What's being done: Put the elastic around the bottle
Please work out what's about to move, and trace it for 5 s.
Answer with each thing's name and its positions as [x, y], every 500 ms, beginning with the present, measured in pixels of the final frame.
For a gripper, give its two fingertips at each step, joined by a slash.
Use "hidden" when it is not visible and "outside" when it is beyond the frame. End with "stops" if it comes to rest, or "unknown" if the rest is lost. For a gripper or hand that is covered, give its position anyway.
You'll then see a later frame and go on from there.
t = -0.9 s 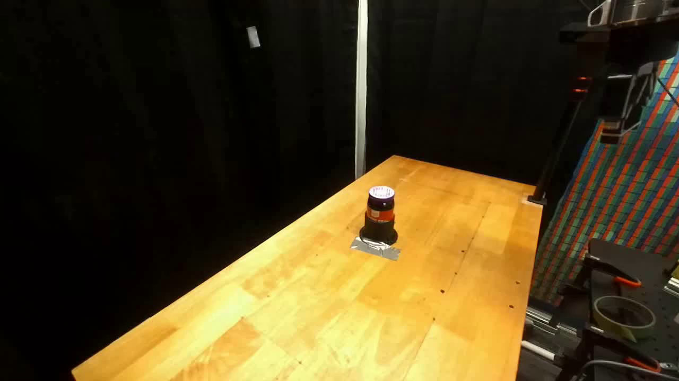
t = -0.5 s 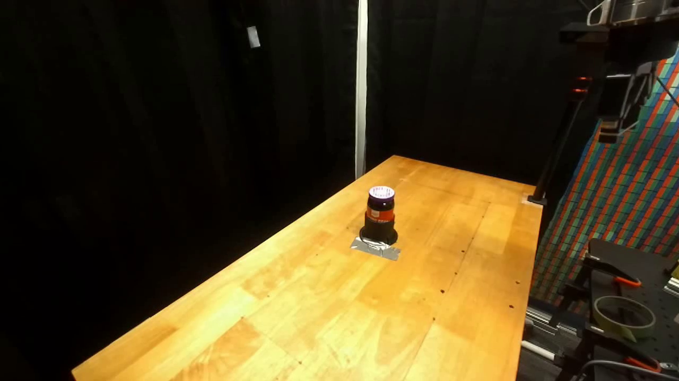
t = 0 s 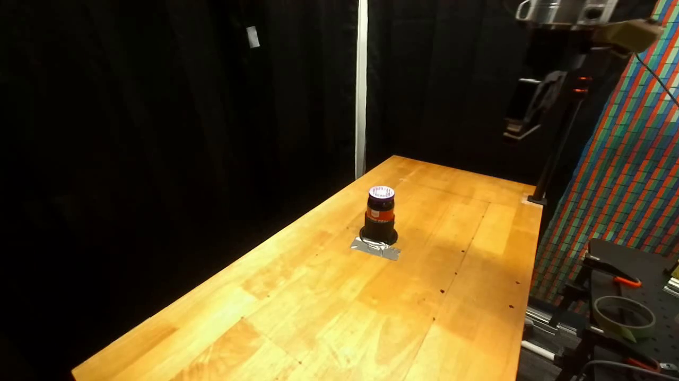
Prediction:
thin elastic band: [521, 132] [425, 155] [405, 167] [390, 177] [377, 187] [383, 194] [386, 200] [389, 206] stops
gripper: [527, 129]/[509, 142] [432, 152]/[409, 161] [397, 170]/[373, 180] [386, 177]/[362, 187] [390, 188]/[366, 199] [394, 196]/[371, 206] [408, 198]/[385, 207] [419, 211]/[395, 220] [404, 212]/[381, 220] [396, 209]/[373, 219] [405, 207]/[381, 219]

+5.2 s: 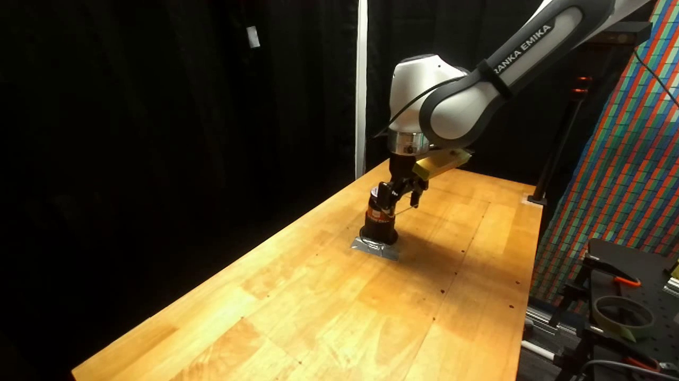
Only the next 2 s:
thin elastic band: [392, 211] [389, 209] [386, 205] [387, 200] [382, 201]
gripper: [413, 207]/[389, 219] [406, 211]/[393, 216] [398, 209]/[397, 209] [404, 201]/[402, 201] [405, 196]/[403, 196]

